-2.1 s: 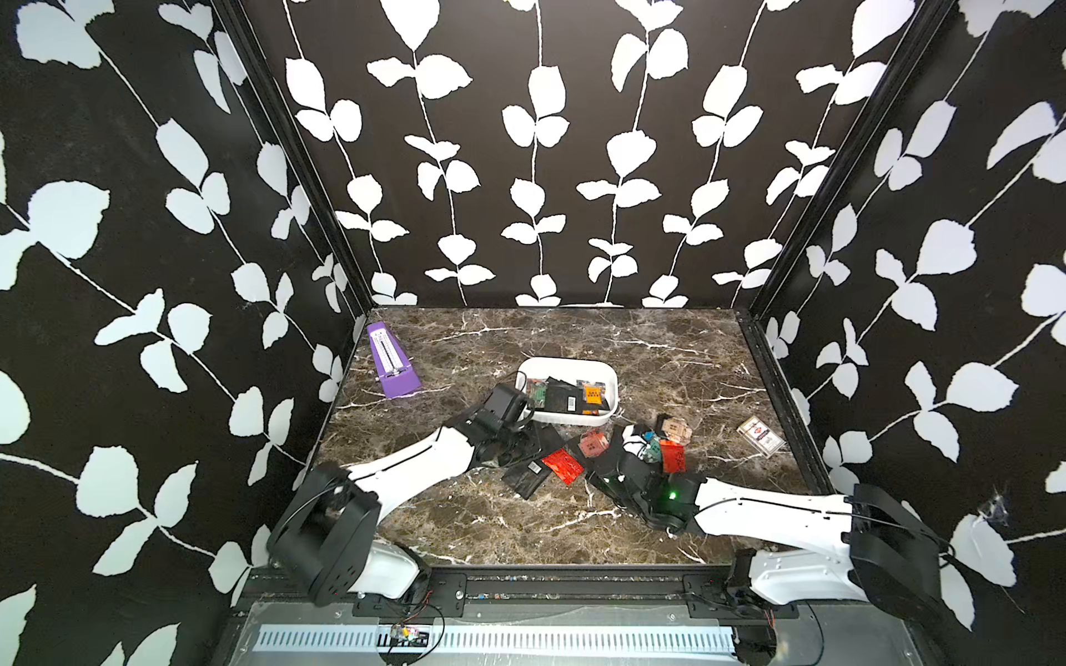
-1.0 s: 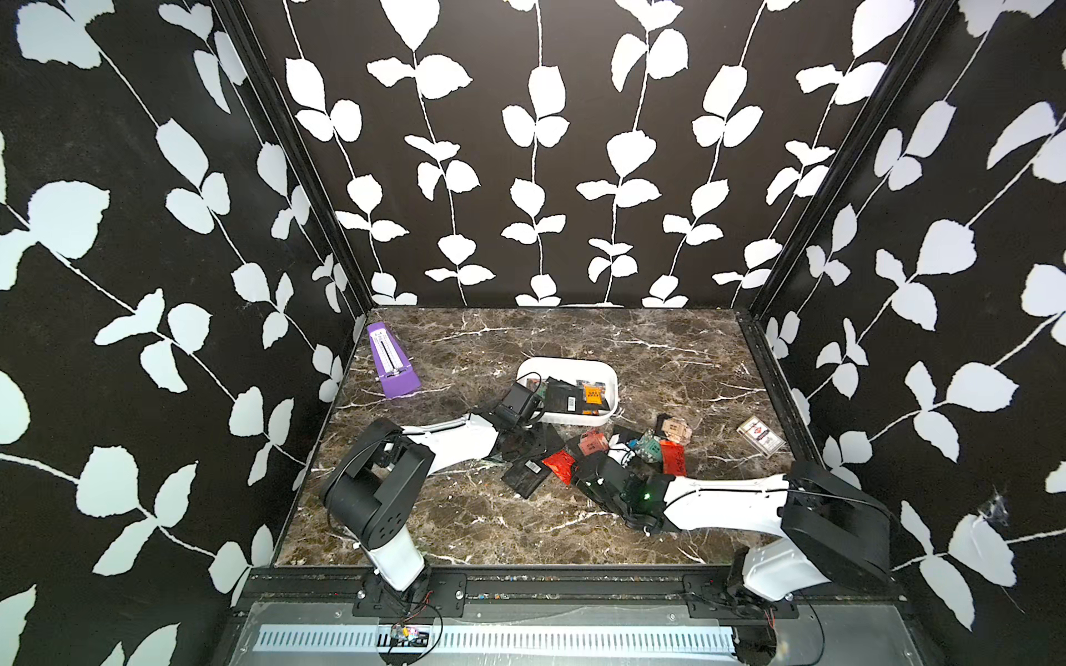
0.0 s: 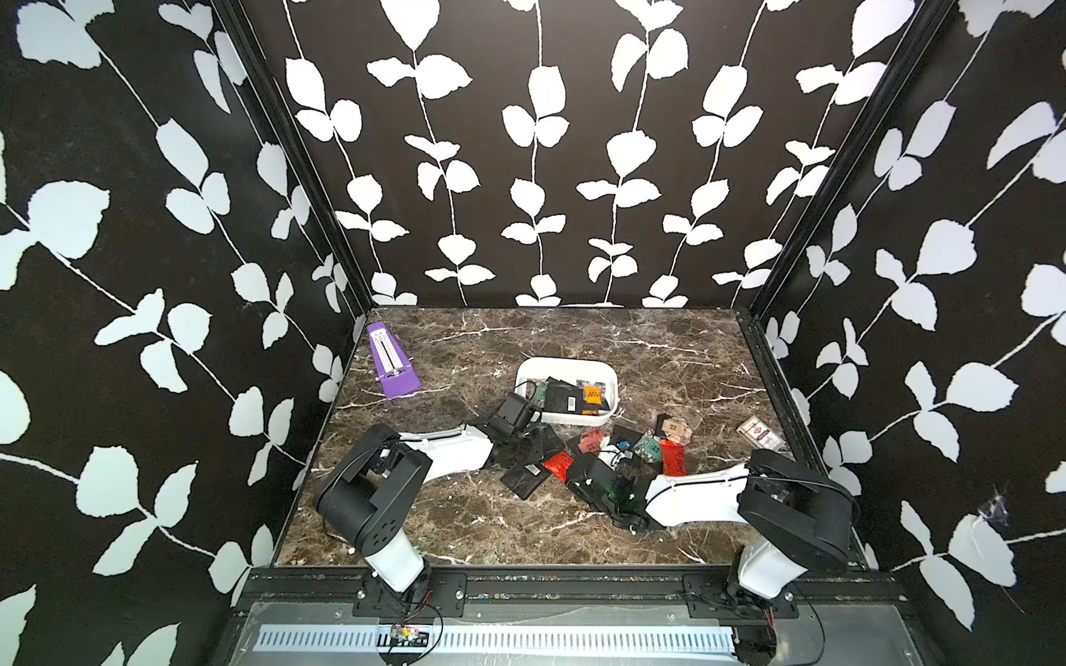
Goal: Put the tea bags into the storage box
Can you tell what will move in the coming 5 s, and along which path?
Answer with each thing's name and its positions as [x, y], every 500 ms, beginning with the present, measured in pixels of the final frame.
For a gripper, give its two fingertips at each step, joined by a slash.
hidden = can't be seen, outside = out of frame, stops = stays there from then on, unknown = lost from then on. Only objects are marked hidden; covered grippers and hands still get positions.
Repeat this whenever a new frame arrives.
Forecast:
red tea bag: [563, 466] [567, 462] [583, 447] [579, 404] [565, 389] stops
robot's left gripper: [542, 454]/[542, 454] [540, 459]/[540, 459] [543, 443]/[543, 443] [515, 456]/[515, 456] [506, 470]/[506, 470] [503, 471]/[503, 471] [505, 476]/[505, 476] [506, 485]/[506, 485] stops
robot's right gripper: [568, 471]/[574, 476] [573, 467]/[573, 467] [590, 451]/[590, 451] [585, 389]/[585, 389] [564, 376]/[566, 377] [595, 395]/[613, 403] [550, 470]/[568, 475] [541, 487]/[559, 492] [537, 488]/[555, 493] [532, 486]/[548, 491] [527, 481]/[537, 485]

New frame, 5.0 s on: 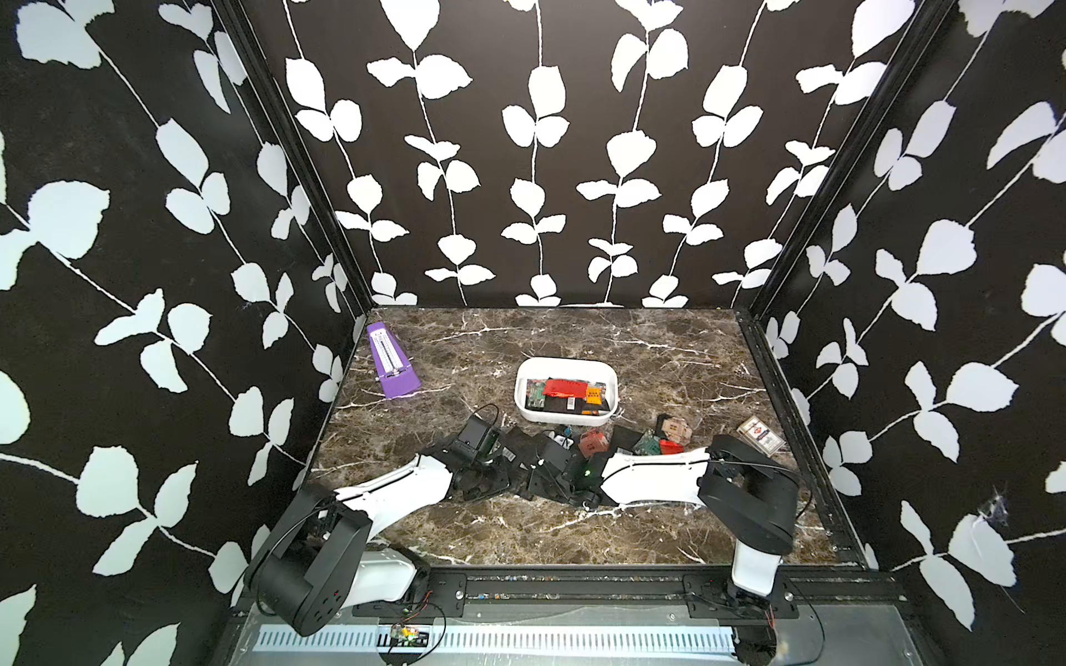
black tea bag: [525, 481] [525, 478] [523, 492] [523, 498] [523, 498] [523, 498] [525, 498] [526, 498] [527, 498] [532, 493] [563, 428]
robot's left gripper: [506, 485]/[506, 485] [505, 487]/[505, 487] [503, 473]/[503, 473] [504, 467]/[504, 467] [505, 495]/[505, 495] [510, 489]/[510, 489] [515, 490]/[515, 490] [517, 492]/[517, 491] [517, 492]/[518, 492] [511, 495]/[511, 495] [503, 460]/[509, 458]
robot's right gripper: [527, 481]/[537, 485] [534, 478]/[534, 478] [537, 485]/[537, 485] [555, 467]/[555, 467] [536, 485]/[548, 489] [531, 492]/[543, 496] [531, 493]/[545, 498] [532, 496]/[547, 503] [535, 497]/[539, 500] [541, 498]/[541, 498] [571, 428]/[571, 428]

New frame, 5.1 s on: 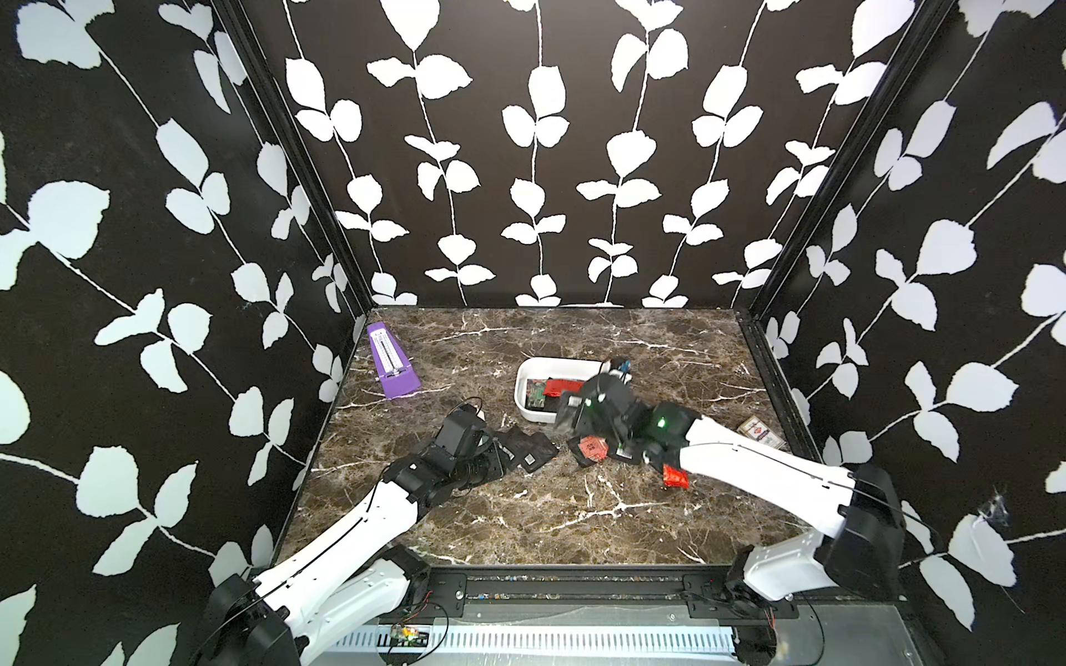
black tea bag: [570, 415] [573, 393] [565, 394] stops
green tea bag: hidden hidden hidden [485, 451] [485, 451] [485, 451] [485, 451] [485, 451] [494, 454] [529, 432] [572, 388]
robot's left gripper: [503, 461]/[510, 459] [495, 461]/[501, 458] [480, 442]/[482, 441] [478, 442]/[478, 442] [480, 436]/[480, 436] [480, 445]/[480, 445] [479, 448]/[479, 448] [479, 448]/[479, 448] [479, 455]/[479, 455] [478, 437]/[479, 437] [488, 432]/[488, 432]
robot's right gripper: [582, 411]/[583, 411] [582, 387]/[582, 387] [583, 376]/[600, 382] [528, 432]/[545, 436] [505, 445]/[514, 448] [499, 441]/[507, 443] [499, 445]/[507, 447] [495, 445]/[501, 447] [499, 450]/[499, 450] [525, 434]/[525, 434] [580, 385]/[580, 385]

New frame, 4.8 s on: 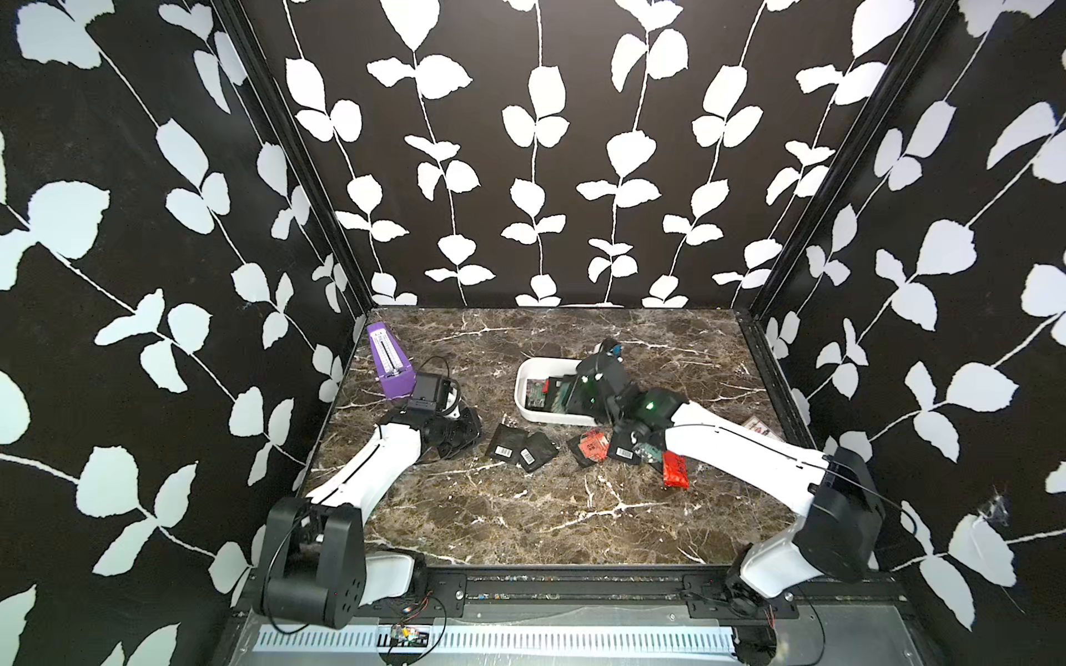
green tea bag: [566, 393] [581, 381] [585, 386] [587, 387] [588, 388] [588, 388] [588, 388] [588, 388] [588, 388] hidden hidden
black tea bag: [506, 443] [506, 443] [506, 443] [506, 443] [506, 443] [506, 443] [507, 443] [510, 444] [529, 429] [555, 397] [553, 376]
robot's right gripper: [569, 390]/[570, 390] [576, 381]/[576, 381] [590, 387]/[605, 394] [531, 449]/[541, 451] [517, 445]/[526, 448] [516, 448]/[526, 451] [516, 449]/[526, 452] [515, 447]/[515, 447] [525, 439]/[525, 439] [573, 384]/[573, 384] [552, 372]/[558, 375]

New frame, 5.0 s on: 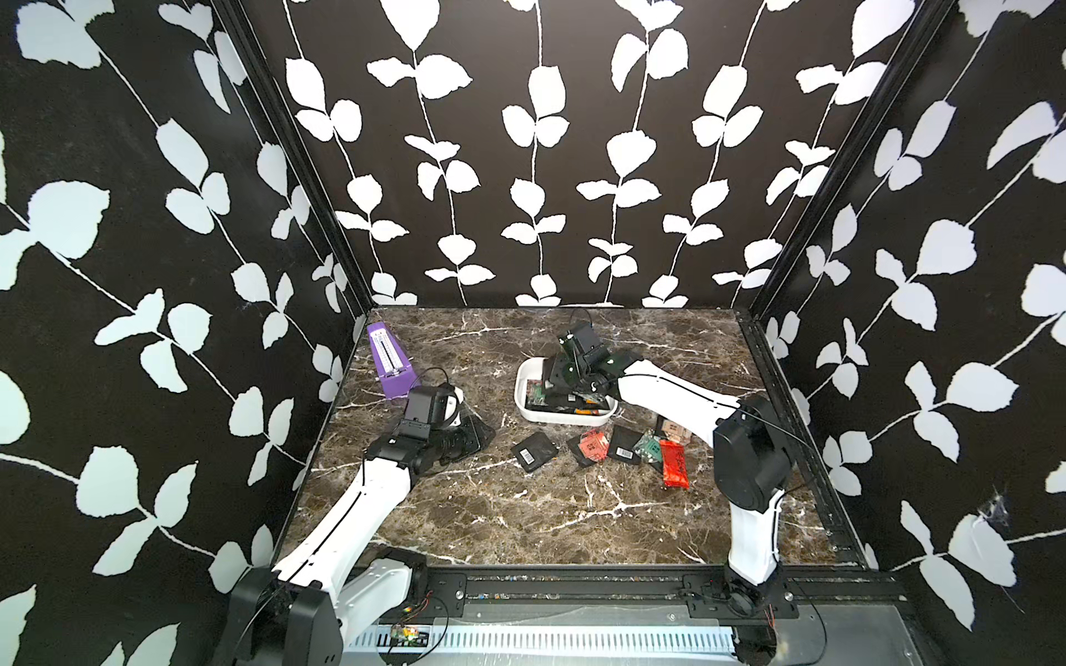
black tea bag: [535, 451] [535, 451] [535, 451] [535, 451] [535, 451] [535, 451] [535, 451] [535, 451] [535, 453] [558, 428] [558, 403]
robot's left gripper: [484, 439]/[495, 433] [500, 436]/[508, 432] [512, 442]/[512, 442] [515, 443]/[515, 443] [518, 443]/[518, 443] [518, 446]/[518, 446] [516, 451]/[516, 451] [516, 451]/[516, 451] [509, 453]/[509, 453] [503, 434]/[503, 434] [506, 450]/[506, 450]
robot's right gripper: [552, 372]/[558, 375] [580, 385]/[596, 392] [561, 445]/[576, 450] [550, 456]/[563, 460] [552, 457]/[564, 461] [549, 455]/[561, 460] [550, 453]/[562, 458] [546, 450]/[553, 453] [550, 453]/[550, 453] [565, 420]/[565, 420] [571, 369]/[571, 369]

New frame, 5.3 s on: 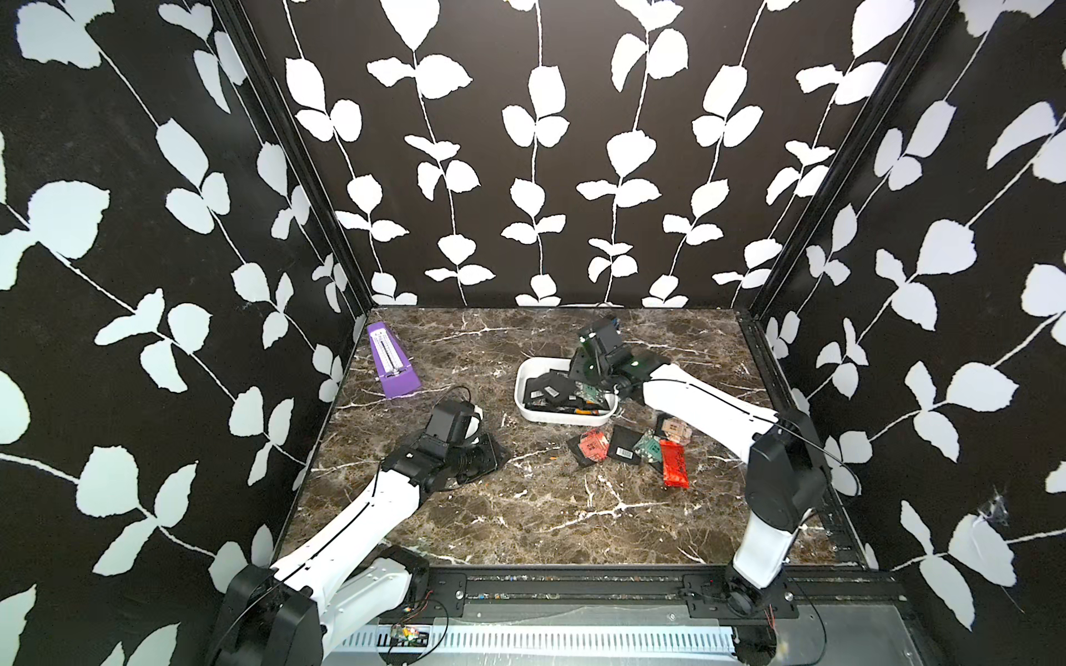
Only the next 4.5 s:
robot's left gripper: [505, 458]/[510, 455] [524, 461]/[536, 454] [553, 470]/[564, 464] [563, 473]/[574, 467] [572, 472]/[582, 468] [575, 470]/[584, 465] [581, 466]/[585, 464] [585, 464]/[585, 464] [574, 457]/[574, 457] [573, 449]/[575, 448]
robot's right gripper: [571, 362]/[587, 369] [629, 417]/[629, 418] [611, 442]/[611, 442] [607, 441]/[607, 441] [608, 449]/[609, 449] [609, 451]/[609, 451] [609, 451]/[609, 451] [610, 451]/[610, 452] [622, 434]/[622, 434] [648, 441]/[650, 442]

